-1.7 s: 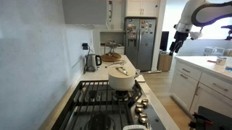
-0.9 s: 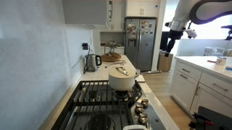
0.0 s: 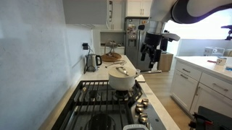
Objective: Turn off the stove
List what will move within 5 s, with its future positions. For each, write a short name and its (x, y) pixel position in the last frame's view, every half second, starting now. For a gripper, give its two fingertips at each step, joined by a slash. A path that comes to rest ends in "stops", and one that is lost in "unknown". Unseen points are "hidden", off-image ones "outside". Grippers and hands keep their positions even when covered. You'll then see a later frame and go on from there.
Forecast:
gripper: (142, 61)/(150, 68) (131, 71)/(143, 76) (130, 74)/(145, 78) (133, 83)/(149, 86) (140, 102)/(160, 101) (146, 109)/(168, 106) (146, 111)/(167, 108) (146, 123)/(169, 121) (144, 127)/(167, 129) (144, 121)/(166, 127) (145, 121)/(166, 126)

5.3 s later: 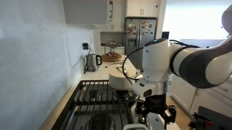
gripper: (146, 122)/(164, 127) (146, 122)/(162, 127) (144, 123)/(160, 128) (145, 126)/(156, 129) (146, 126)/(150, 128) (146, 126)/(150, 128) (146, 126)/(150, 129) (147, 126)/(149, 129) (147, 126)/(148, 129) (144, 123)/outside (144, 121)/outside

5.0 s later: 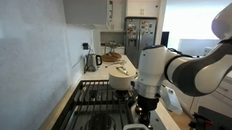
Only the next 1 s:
gripper: (144, 121)/outside (150, 106)/(148, 121) (160, 94)/(159, 109)

